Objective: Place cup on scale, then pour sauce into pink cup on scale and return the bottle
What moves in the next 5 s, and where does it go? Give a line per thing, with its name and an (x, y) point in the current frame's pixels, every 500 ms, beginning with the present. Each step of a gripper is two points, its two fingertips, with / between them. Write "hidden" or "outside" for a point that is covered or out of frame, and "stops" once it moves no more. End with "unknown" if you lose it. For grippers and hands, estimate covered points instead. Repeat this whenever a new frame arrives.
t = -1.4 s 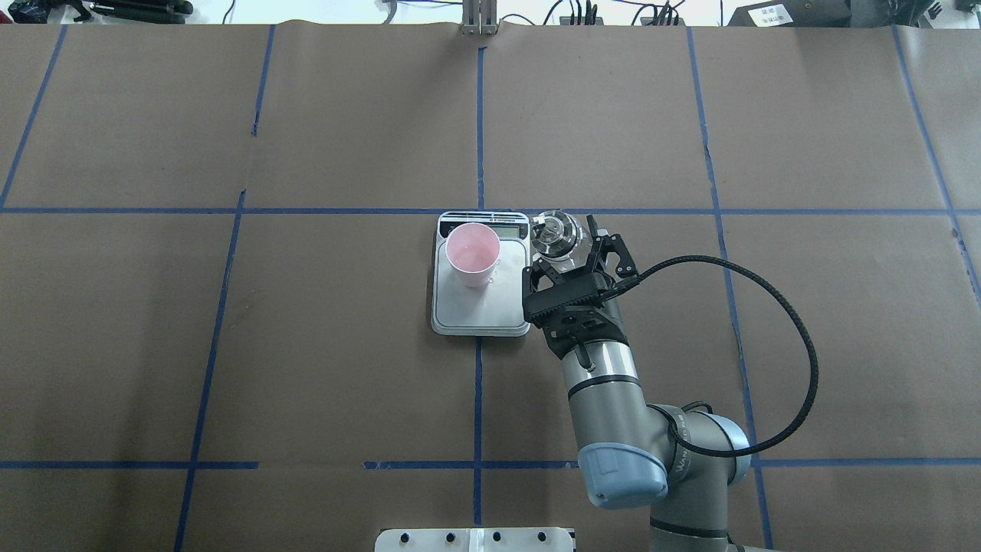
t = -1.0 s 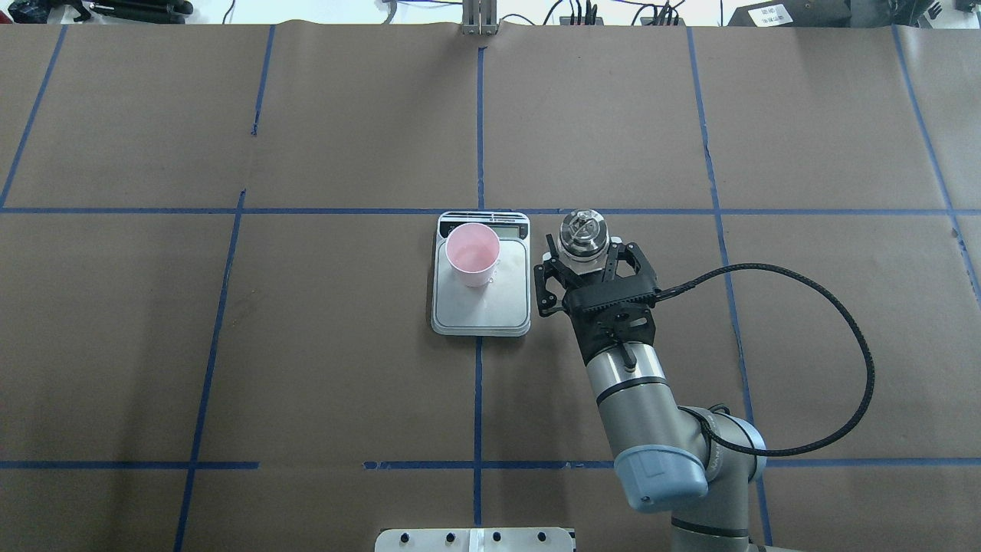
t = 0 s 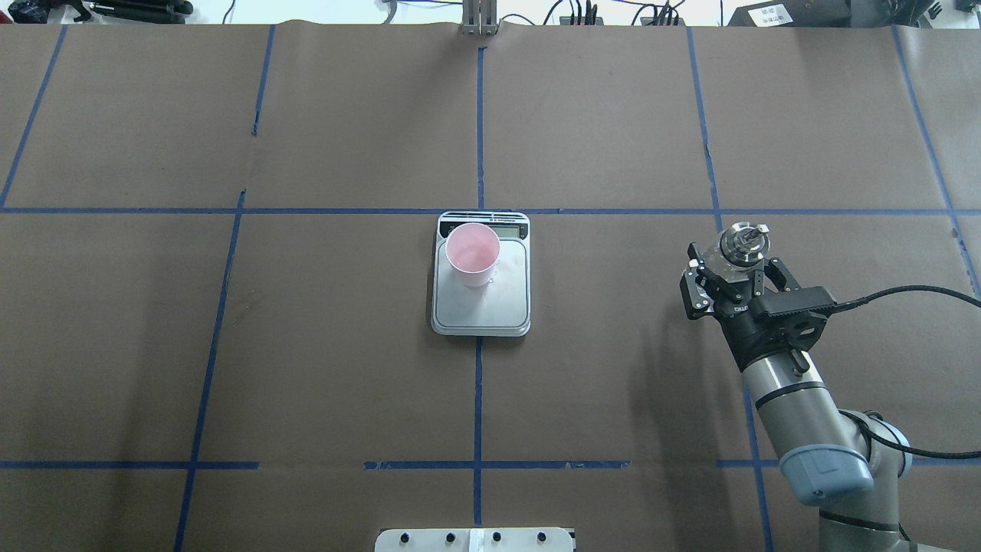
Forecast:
clear glass sauce bottle with metal cap: (734, 256) (739, 260) (744, 265) (747, 269) (742, 271) stops
robot gripper: (693, 248)/(754, 245) (699, 252)/(758, 250) (706, 256)/(763, 254) (710, 260)/(765, 258) (704, 265)/(759, 262) (705, 268)/(760, 264) (704, 272)/(765, 266) (701, 275)/(769, 266) (701, 274)/(769, 266) (703, 286)/(769, 278) (717, 313)/(778, 304)

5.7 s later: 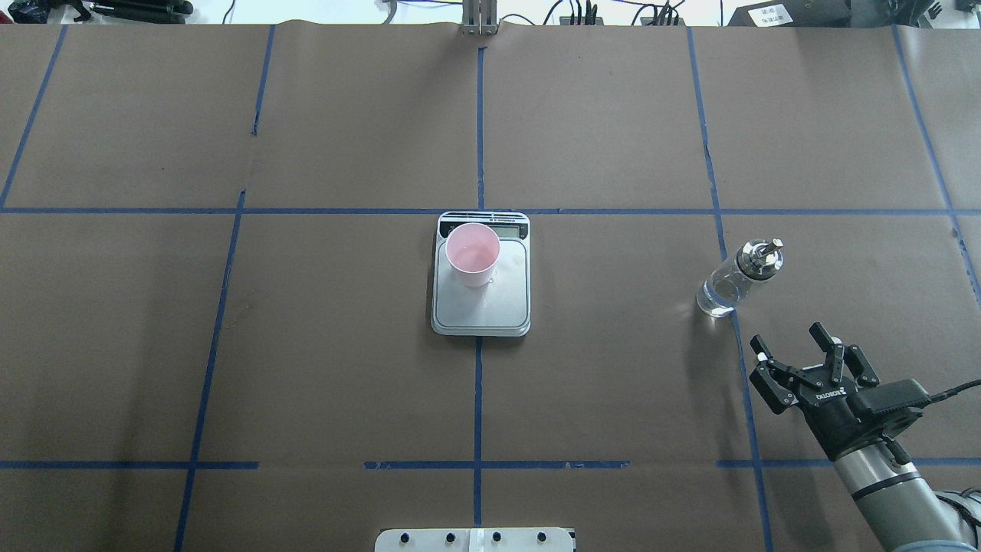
robot gripper: (756, 342)/(816, 328) (785, 318)/(843, 304) (828, 281)/(885, 267) (901, 214)/(961, 201) (955, 178)/(979, 166) outside outside outside outside outside outside

